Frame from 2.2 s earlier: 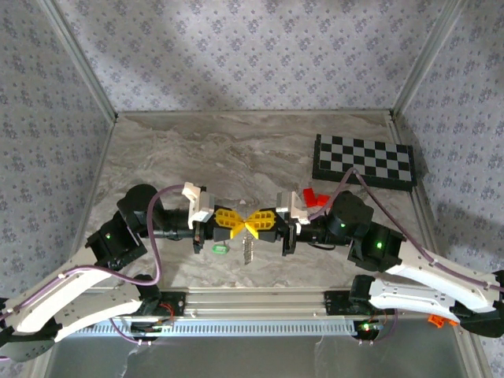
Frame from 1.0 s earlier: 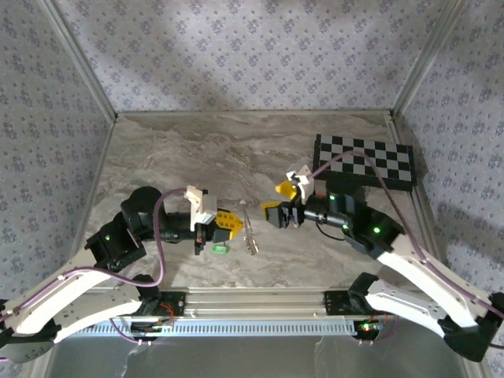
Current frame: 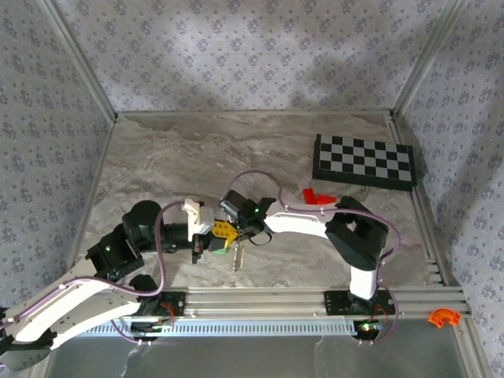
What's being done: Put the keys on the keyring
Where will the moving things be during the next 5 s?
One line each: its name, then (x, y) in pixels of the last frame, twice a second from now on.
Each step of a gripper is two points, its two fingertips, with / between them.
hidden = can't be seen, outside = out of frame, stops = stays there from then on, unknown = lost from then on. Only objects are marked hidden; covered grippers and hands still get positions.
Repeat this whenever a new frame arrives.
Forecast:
key with green tag: (220, 248) hidden hidden hidden hidden hidden hidden hidden (262, 240) stops
robot's left gripper: (236, 232)/(236, 232) (231, 235)/(231, 235) stops
robot's right gripper: (222, 239)/(236, 234) (220, 247)/(232, 242) (222, 252)/(232, 247) (225, 251)/(231, 248) (229, 250)/(232, 249) (231, 249)/(231, 249) (250, 252)/(250, 252) (268, 241)/(268, 241) (269, 240)/(269, 240) (271, 242)/(273, 242) (275, 241)/(285, 241)

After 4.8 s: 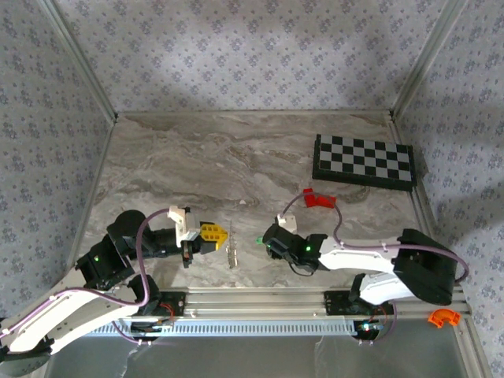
metal keyring holder with rings: (232, 246) (232, 245) (237, 244) (236, 240) (237, 233) (237, 229) stops
robot's left gripper: (228, 233)/(228, 233) (229, 233)/(229, 233) (232, 233)/(232, 233) (231, 222)/(231, 222) (232, 220)/(232, 220) stops
robot's right gripper: (271, 242)/(279, 242) (285, 235)/(295, 236) (279, 232)/(288, 231) (272, 238)/(280, 237) (270, 240)/(275, 239) (269, 242)/(271, 241) (273, 243)/(273, 243) (275, 241)/(278, 241) (266, 239)/(277, 237) (268, 242)/(277, 239) (272, 242)/(278, 240)

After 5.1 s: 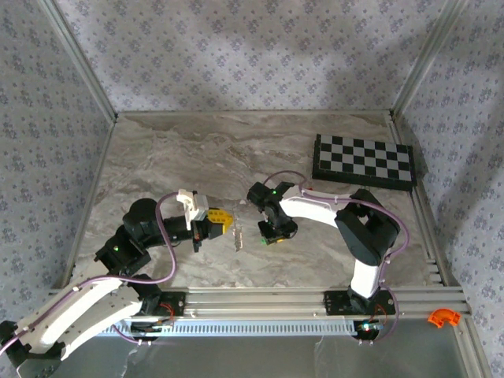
key with green tag: (269, 241) (269, 241) (269, 241) (269, 241) (269, 241) (269, 241) hidden (268, 228) stops
robot's right gripper: (272, 242)/(278, 240) (271, 241)/(279, 239) (271, 240)/(277, 238) (272, 241)/(278, 239) (275, 240)/(277, 239) (276, 237)/(277, 236) (274, 231)/(274, 231) (270, 227)/(270, 227) (274, 232)/(276, 232) (278, 228)/(290, 226) (279, 216)/(292, 214)

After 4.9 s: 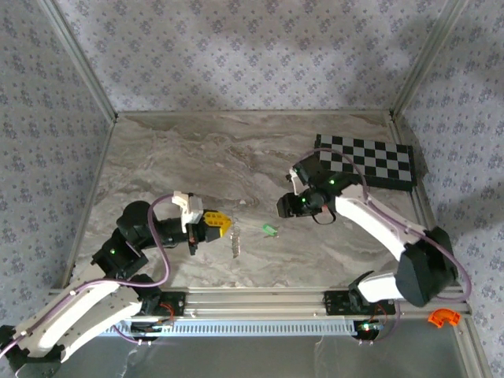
metal keyring holder with rings: (235, 234) (239, 232) (241, 229) (243, 228) stops
key with green tag: (270, 231) (270, 231) (270, 231) (270, 231) (270, 231) (269, 231) (270, 230) (268, 221) (258, 214) (250, 208) (250, 208)
robot's left gripper: (231, 220)/(231, 220) (234, 220)/(234, 220) (238, 218)/(238, 218) (238, 217)/(238, 217) (238, 216)/(238, 216) (238, 216)/(238, 216) (238, 216)/(238, 216) (235, 212)/(235, 212) (231, 207)/(231, 207) (235, 208)/(235, 208) (238, 207)/(238, 207)
robot's right gripper: (281, 212)/(295, 211) (275, 227)/(285, 225) (273, 233)/(283, 231) (274, 234)/(280, 233) (275, 234)/(278, 234) (276, 234)/(277, 234) (276, 230)/(276, 230) (267, 215)/(267, 215) (254, 206)/(254, 206) (252, 202)/(252, 202) (250, 202)/(250, 202)

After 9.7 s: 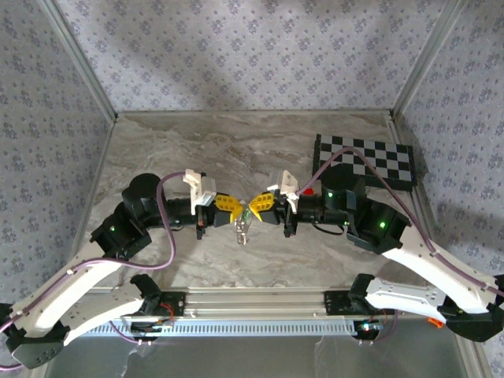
metal keyring holder with rings: (242, 223) (243, 225) (245, 227) (247, 228) (248, 229) (249, 230) (249, 231) (250, 231) (252, 230) (252, 224) (252, 220)
key with green tag: (247, 216) (248, 218) (249, 220) (251, 220) (252, 222) (252, 223) (253, 224) (254, 225) (258, 225) (257, 219) (257, 215)
robot's left gripper: (242, 207)/(242, 207) (243, 209)/(243, 209) (245, 211)/(245, 211) (247, 212)/(247, 212) (248, 214)/(248, 214) (250, 214)/(250, 214) (250, 215)/(250, 215) (251, 215)/(251, 216) (252, 213)/(252, 213) (252, 208)/(252, 208) (249, 203)/(249, 203)
robot's right gripper: (250, 207)/(250, 207) (251, 209)/(251, 209) (253, 212)/(253, 212) (255, 213)/(255, 213) (256, 214)/(256, 214) (257, 215)/(257, 215) (257, 216)/(257, 216) (257, 218)/(258, 218) (259, 218)/(259, 218) (259, 220)/(260, 215) (268, 223)/(270, 213)

